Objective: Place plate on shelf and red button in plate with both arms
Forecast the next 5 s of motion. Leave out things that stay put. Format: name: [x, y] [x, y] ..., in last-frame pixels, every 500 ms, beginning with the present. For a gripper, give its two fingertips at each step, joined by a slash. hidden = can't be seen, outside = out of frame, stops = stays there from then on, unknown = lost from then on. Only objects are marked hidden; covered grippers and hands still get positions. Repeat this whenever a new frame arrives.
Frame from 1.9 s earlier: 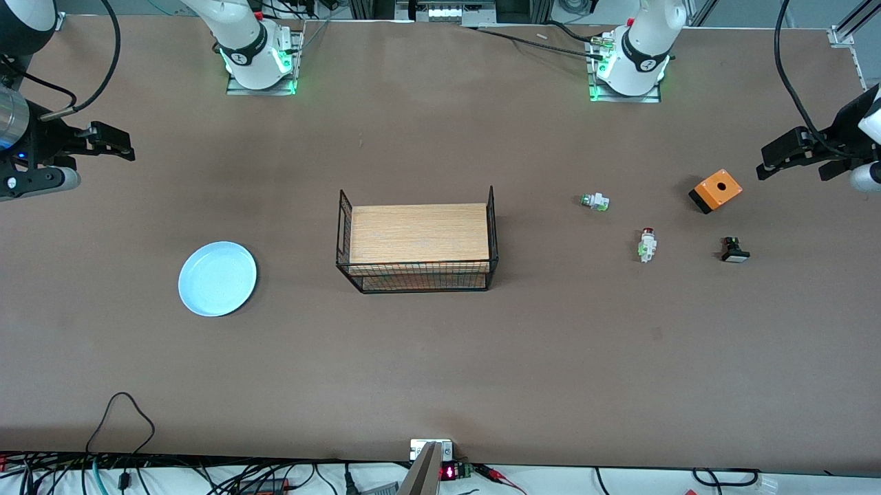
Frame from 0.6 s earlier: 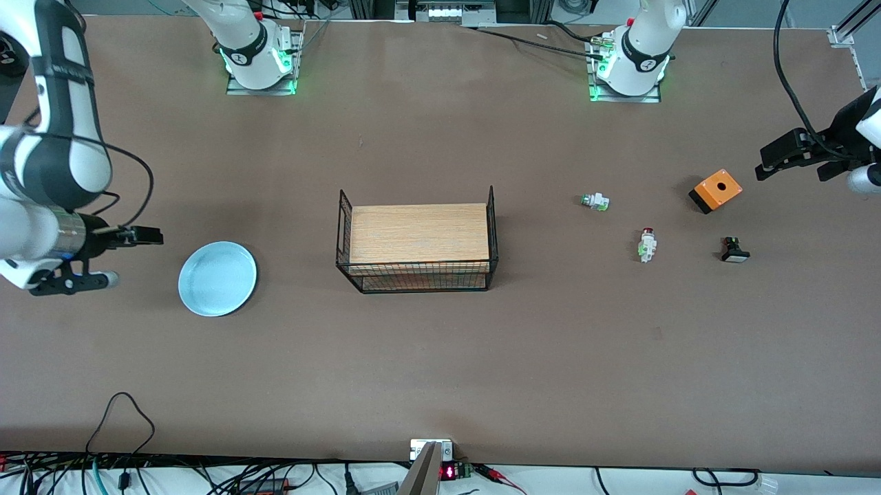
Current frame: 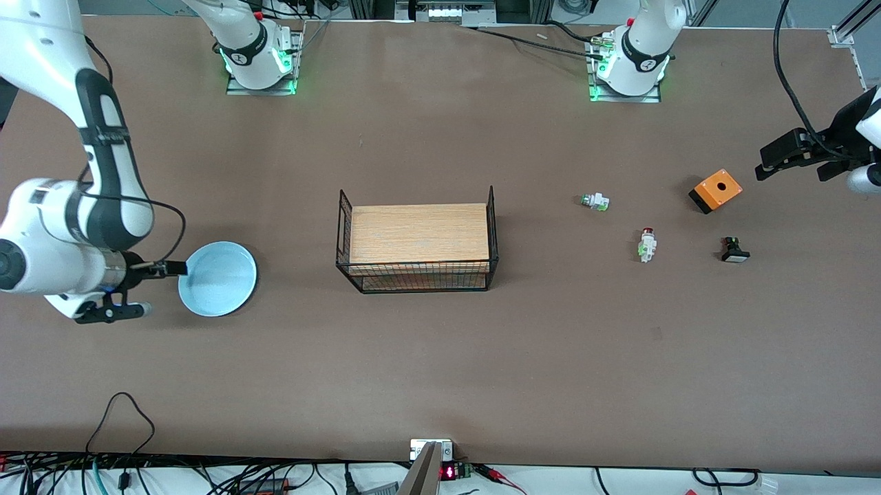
light blue plate: [218, 278] [218, 278] [218, 278] [218, 278] [217, 275] [211, 262] [195, 246] [203, 224] [244, 196] [296, 185] [353, 193]
robot's left gripper: [759, 175]/[817, 176] [759, 175]/[817, 176] [755, 177]/[812, 178] [752, 180]/[809, 182] [752, 180]/[808, 181] [756, 183]/[813, 183] [755, 188]/[813, 189] [736, 202]/[790, 203] [696, 226]/[743, 228] [665, 234]/[707, 237] [643, 235]/[681, 237]
robot's right gripper: [143, 275]/[182, 271] [165, 287]/[202, 283] [168, 290]/[197, 285] [175, 287]/[192, 285] [181, 278]/[183, 278] [175, 264]/[176, 263] [153, 248]/[154, 248] [134, 219]/[135, 219] [177, 185]/[178, 185] [262, 158]/[264, 159] [313, 171]/[315, 172]

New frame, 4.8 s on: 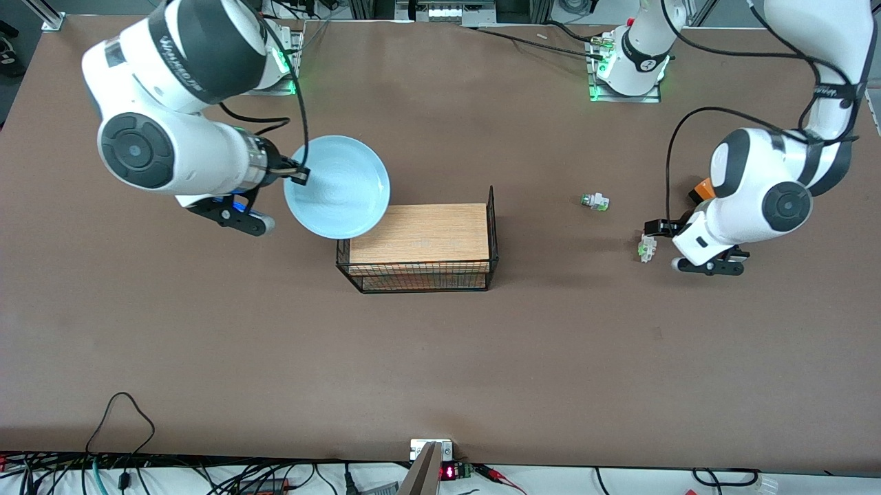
light blue plate: [337, 187] [384, 205] [406, 213] [417, 217] [423, 221] stops
red button with white body: [647, 245] [647, 245] [647, 245] [647, 245] [647, 245] [648, 245] [659, 248] [677, 249] [678, 236] hidden hidden
robot's left gripper: [649, 233]/[688, 235] [632, 238]/[668, 241] [633, 240]/[667, 244] [633, 245]/[667, 249] [631, 243]/[664, 248] [637, 243]/[650, 245] [647, 241]/[660, 243] [676, 249]/[691, 251] [675, 230]/[693, 234] [595, 196]/[613, 200] [507, 168]/[525, 170]
robot's right gripper: [293, 166]/[295, 166] [347, 181]/[349, 182] [366, 192]/[367, 192] [382, 197]/[383, 198] [385, 201]/[386, 202] [386, 205]/[387, 206] [385, 205]/[386, 206] [378, 203]/[386, 206] [364, 211]/[392, 223] [352, 215]/[390, 233] [266, 211]/[306, 222]

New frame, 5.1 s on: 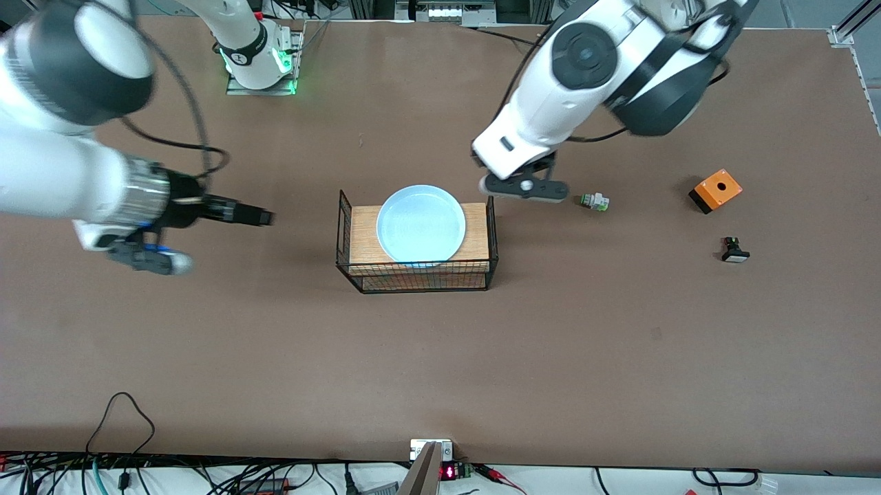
robot's left gripper: [489, 171]/[506, 173] [452, 181]/[468, 183] [433, 185]/[448, 188] [424, 196]/[439, 198] [420, 204]/[435, 205] [413, 210]/[429, 212] [399, 211]/[437, 216] [449, 218]/[499, 218] [553, 225]/[606, 217] [677, 236]/[732, 229] [753, 211]/[808, 211]
robot's right gripper: [227, 210]/[268, 219] [134, 211]/[188, 206] [93, 207]/[151, 197] [105, 182]/[160, 171] [107, 166]/[162, 155] [96, 179]/[152, 169] stops

